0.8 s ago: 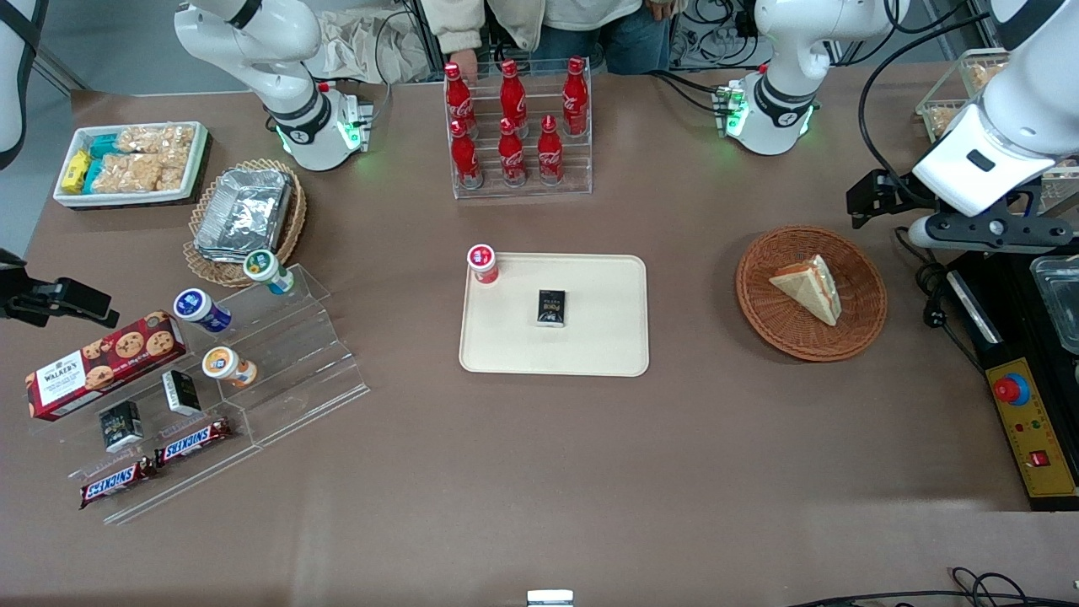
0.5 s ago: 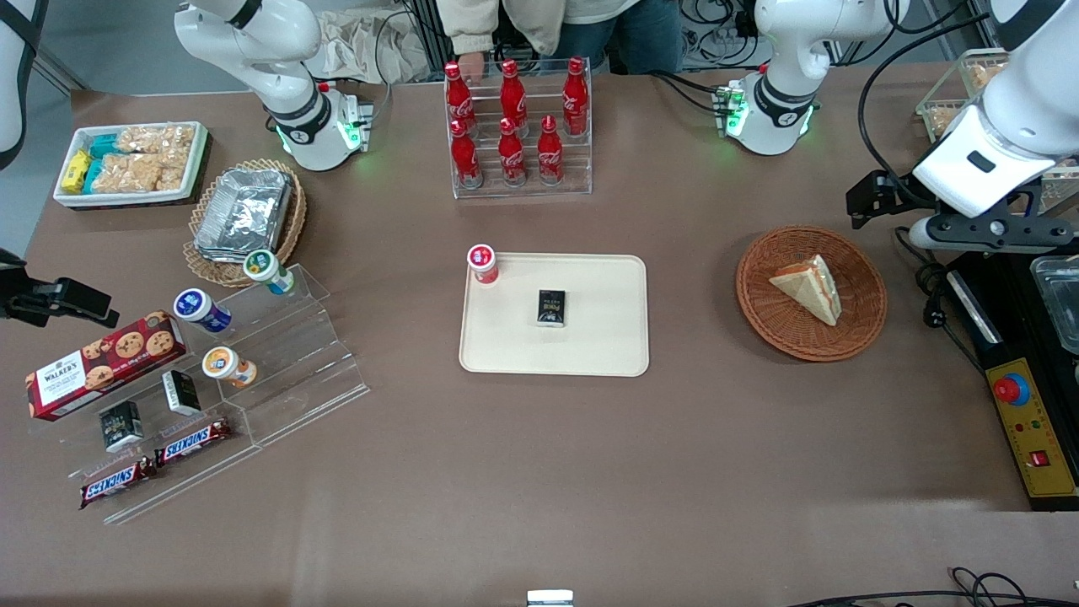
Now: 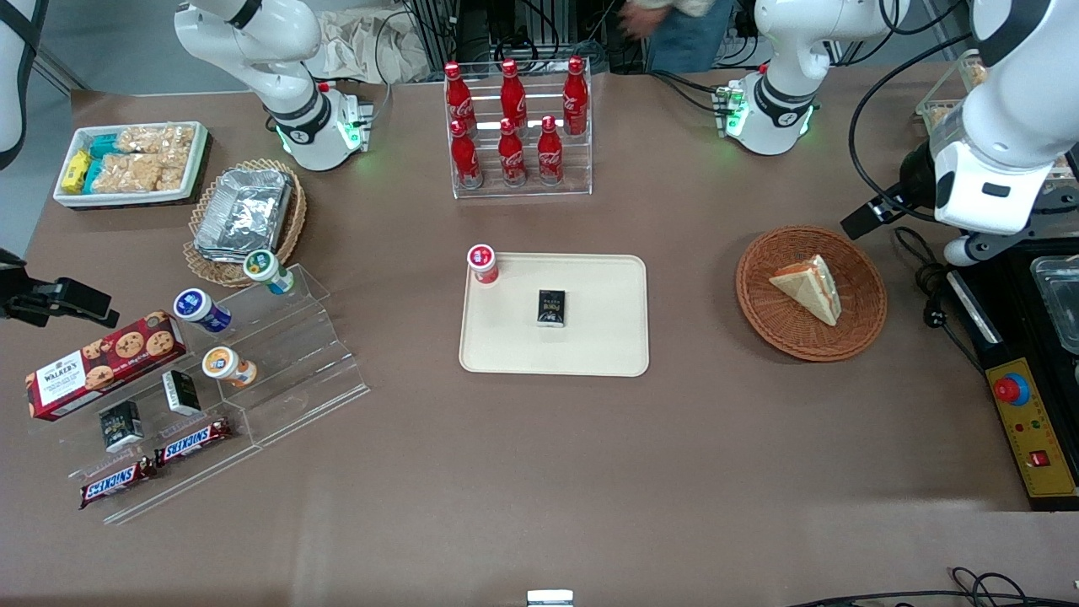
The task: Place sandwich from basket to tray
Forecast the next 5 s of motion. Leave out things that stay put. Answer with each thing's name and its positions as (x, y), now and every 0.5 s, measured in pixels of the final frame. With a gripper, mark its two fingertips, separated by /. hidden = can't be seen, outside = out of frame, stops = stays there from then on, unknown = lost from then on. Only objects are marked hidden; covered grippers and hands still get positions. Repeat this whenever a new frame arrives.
triangular wrapped sandwich: (811, 288) (811, 288) (811, 288) (811, 288) (811, 288) (811, 288) (810, 287) (790, 284) (716, 288) (641, 292) (625, 296)
gripper: (852, 234)/(908, 202) (872, 202)/(913, 166) (864, 208)/(900, 173) (832, 241)/(863, 209) (809, 268)/(836, 237) (799, 284)/(824, 253) (799, 287)/(813, 271) (784, 263)/(797, 255) (674, 246)/(685, 244) (618, 266)/(628, 266) (624, 272)/(634, 273)

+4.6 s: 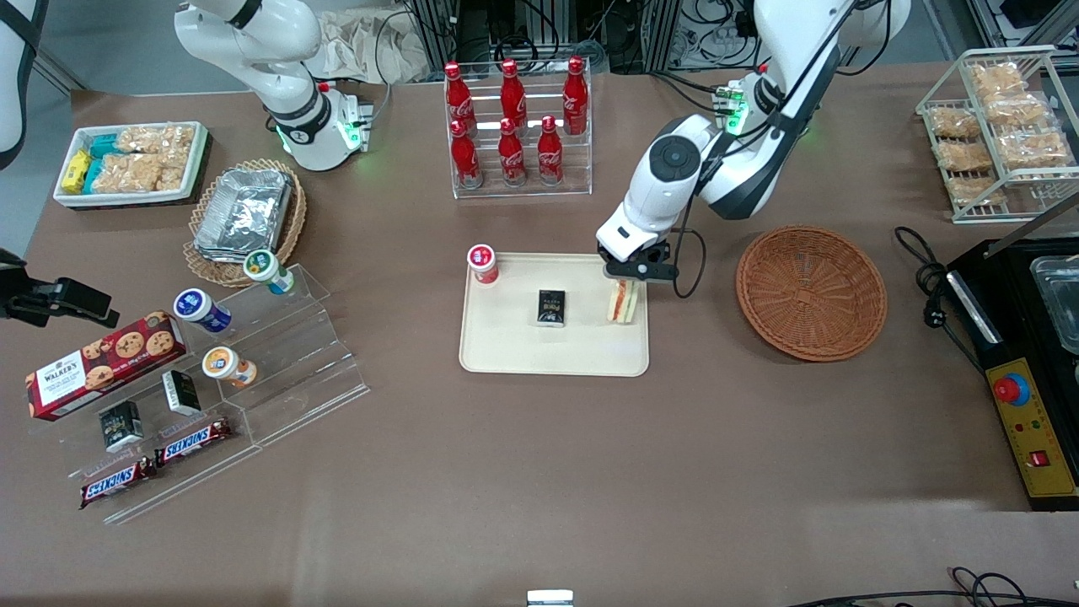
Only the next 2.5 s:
gripper: (619, 268)/(628, 269) (626, 273)/(635, 274) (635, 281)/(648, 283) (615, 291)/(656, 291) (632, 288)/(684, 284) (750, 245)/(813, 249)

